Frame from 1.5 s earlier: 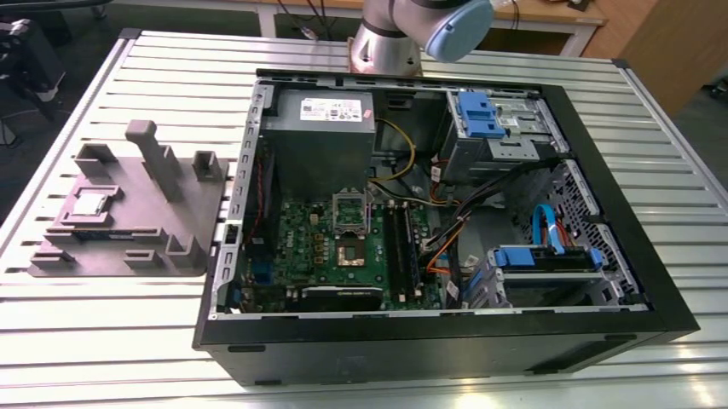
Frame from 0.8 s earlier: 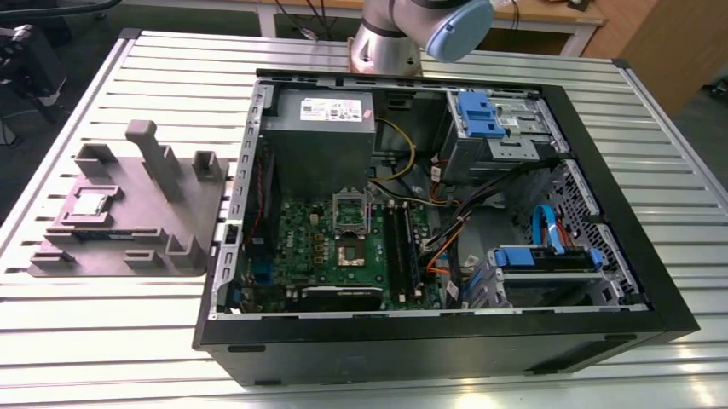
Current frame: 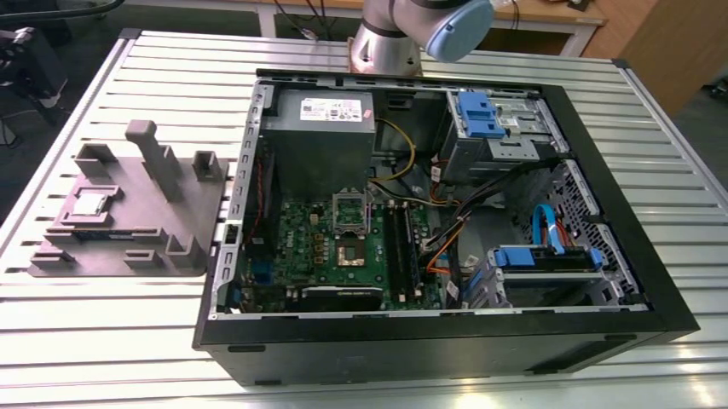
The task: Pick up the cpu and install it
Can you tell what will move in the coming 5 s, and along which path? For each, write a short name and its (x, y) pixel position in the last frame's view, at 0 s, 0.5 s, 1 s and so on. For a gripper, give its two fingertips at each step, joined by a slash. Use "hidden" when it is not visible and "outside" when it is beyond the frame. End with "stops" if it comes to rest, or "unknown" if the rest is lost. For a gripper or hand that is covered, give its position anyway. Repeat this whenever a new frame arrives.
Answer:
gripper: (62, 130)/outside (63, 132)/(1, 132) (64, 134)/(2, 134) (65, 135)/(3, 135) (65, 135)/(3, 135) (65, 136)/(4, 136) (66, 138)/(4, 138) (67, 142)/(6, 141) (71, 148)/(10, 148) (76, 153)/(17, 152) (78, 155)/(19, 154)

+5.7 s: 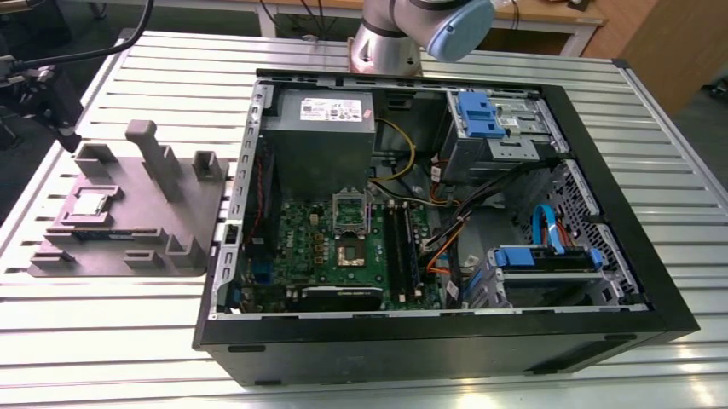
gripper: (78, 155)/(19, 155) (78, 155)/(19, 155) (79, 155)/(20, 155) (82, 161)/(23, 161) (88, 166)/(31, 167) (93, 171)/(36, 171) (96, 175)/(40, 176) (98, 178)/(43, 178) (100, 180)/(45, 180) (102, 183)/(48, 183) (103, 185)/(50, 185)

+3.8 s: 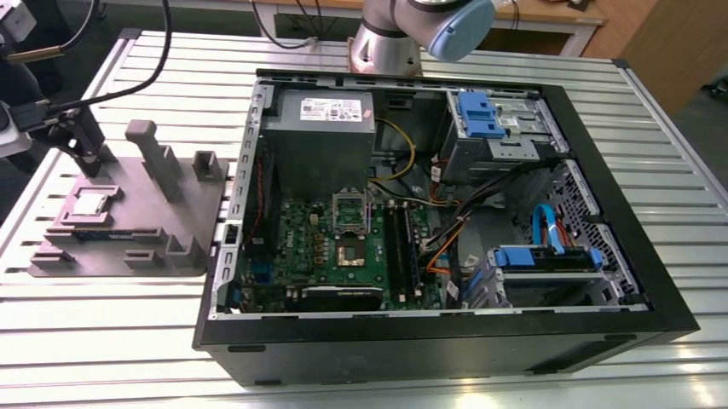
gripper: (99, 179)/(44, 180) (101, 182)/(47, 182) (103, 184)/(49, 184) (105, 187)/(52, 187) (109, 192)/(57, 192) (112, 196)/(61, 196) (115, 200)/(65, 199) stops

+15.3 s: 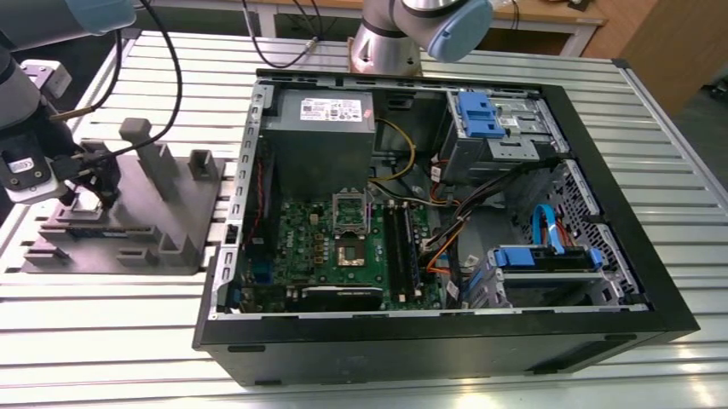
gripper: (114, 209)/(83, 208) (116, 208)/(80, 207) (115, 207)/(79, 206) (115, 207)/(79, 206) (114, 209)/(78, 208) (114, 209)/(78, 208) (110, 209)/(83, 209) (109, 208)/(82, 207) (107, 205)/(79, 205) (104, 202)/(76, 201) (103, 200)/(75, 200)

